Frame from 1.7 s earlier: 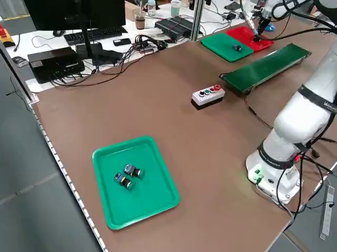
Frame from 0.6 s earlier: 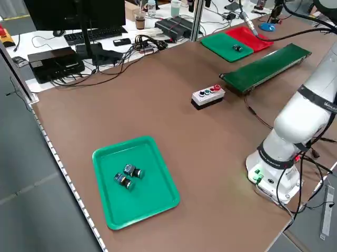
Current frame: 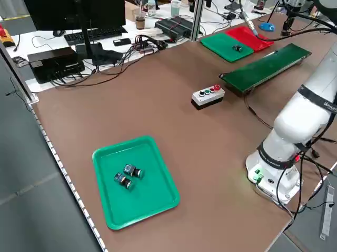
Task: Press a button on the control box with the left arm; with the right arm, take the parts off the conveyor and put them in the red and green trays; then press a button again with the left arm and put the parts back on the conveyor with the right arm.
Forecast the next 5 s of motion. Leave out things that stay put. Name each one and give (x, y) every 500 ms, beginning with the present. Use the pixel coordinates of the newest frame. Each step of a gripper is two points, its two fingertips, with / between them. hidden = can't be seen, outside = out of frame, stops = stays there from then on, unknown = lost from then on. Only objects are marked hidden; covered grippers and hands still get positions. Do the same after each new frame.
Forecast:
red-capped push-button part: (286, 33) (288, 39) (290, 44) (291, 49) stops
green-capped push-button part: (237, 48) (237, 48) (237, 48) (237, 48) (237, 48) (237, 48) (237, 48) (237, 48) (237, 48) (238, 48) (243, 45)
black robot gripper: (284, 35)/(286, 32) (285, 40)/(288, 37) (286, 45)/(290, 41) (283, 44)/(288, 41) (264, 26)/(270, 23) (251, 32)/(258, 30) (238, 38)/(246, 37) (234, 42)/(241, 42) (234, 47)/(239, 45) (236, 49)/(240, 47) (241, 46)/(245, 44)

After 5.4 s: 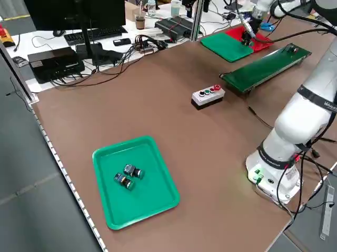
green-capped push-button part: (247, 43) (253, 50) (258, 58) (259, 62) (258, 64) (257, 66) stops
black robot gripper: (245, 44)/(249, 41) (251, 52)/(254, 49) (256, 60)/(259, 57) (257, 63)/(260, 61) (256, 66)/(259, 63) (253, 66)/(258, 63) (250, 65)/(256, 62) outside outside outside outside

